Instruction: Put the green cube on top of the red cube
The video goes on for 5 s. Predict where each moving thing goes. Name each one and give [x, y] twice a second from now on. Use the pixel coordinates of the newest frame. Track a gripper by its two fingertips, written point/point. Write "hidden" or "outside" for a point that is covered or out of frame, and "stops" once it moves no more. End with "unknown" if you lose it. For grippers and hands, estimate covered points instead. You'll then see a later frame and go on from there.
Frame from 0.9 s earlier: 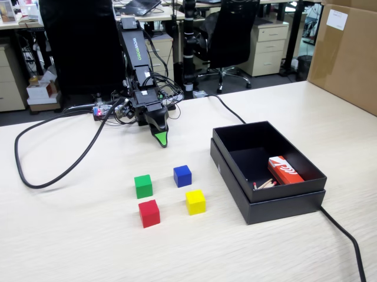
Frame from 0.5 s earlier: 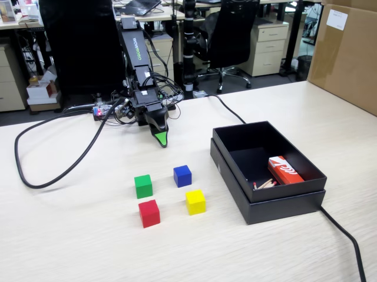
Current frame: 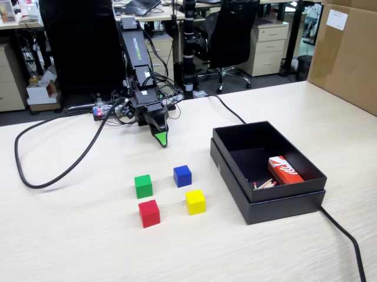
black gripper: [164, 147]/[164, 145] [164, 147]/[164, 145] [164, 147]/[164, 145] [165, 147]/[166, 145] [162, 144]/[163, 137] [155, 139]/[158, 130] [145, 153]/[146, 153] [141, 173]/[141, 181] [142, 184]/[143, 196] [141, 186]/[141, 199] [142, 180]/[142, 191]

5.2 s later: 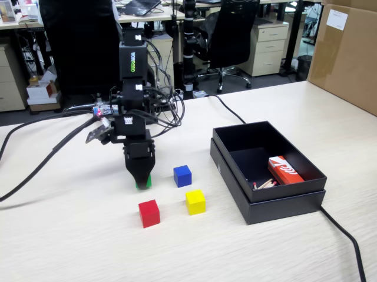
green cube: [143, 177] [144, 184] [146, 192] [147, 195] [147, 199] stops
black gripper: [142, 178]/[142, 187] [143, 185]/[143, 196] [145, 193]/[144, 204] [145, 195]/[145, 207] [145, 195]/[145, 207] [149, 180]/[151, 185] [158, 154]/[164, 149] [164, 149]/[169, 144] [162, 150]/[162, 148] stops

